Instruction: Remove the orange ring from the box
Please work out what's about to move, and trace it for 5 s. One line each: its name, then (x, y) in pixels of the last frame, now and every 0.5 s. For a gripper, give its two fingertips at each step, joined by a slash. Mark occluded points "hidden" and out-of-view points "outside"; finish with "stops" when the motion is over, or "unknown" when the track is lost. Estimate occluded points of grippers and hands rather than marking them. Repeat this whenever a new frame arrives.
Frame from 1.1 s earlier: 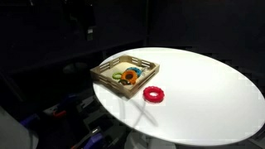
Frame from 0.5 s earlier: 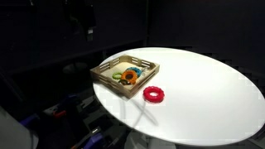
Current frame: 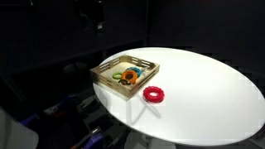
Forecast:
orange ring: (129, 77) (129, 77) (129, 77) (129, 77) (129, 77) (129, 77) (129, 77) (129, 77) (130, 77) (131, 76) (133, 73)
gripper: (98, 36)/(86, 30) (109, 35)/(99, 30) (120, 45)/(111, 39) (126, 56)/(117, 50) (127, 64)/(120, 58) (127, 65)/(119, 58) (128, 69)/(121, 63) (130, 73)/(123, 66) (131, 76)/(125, 70) (130, 74)/(128, 72) (130, 72)/(129, 71)

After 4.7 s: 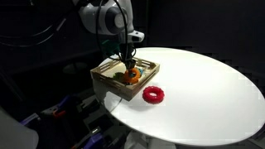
orange ring: (132, 75) (135, 71) (148, 63) (156, 63) (156, 71) (156, 78) (156, 82) (155, 85) stops
gripper: (130, 73)/(129, 72) (133, 70)/(131, 68) (146, 61)/(144, 59) (153, 61)/(152, 60) (153, 70)/(152, 69) (155, 77)/(152, 74) (157, 76)/(150, 69) (156, 72)/(148, 65) (150, 70)/(142, 63) (146, 64)/(137, 58) (144, 51)/(135, 46)

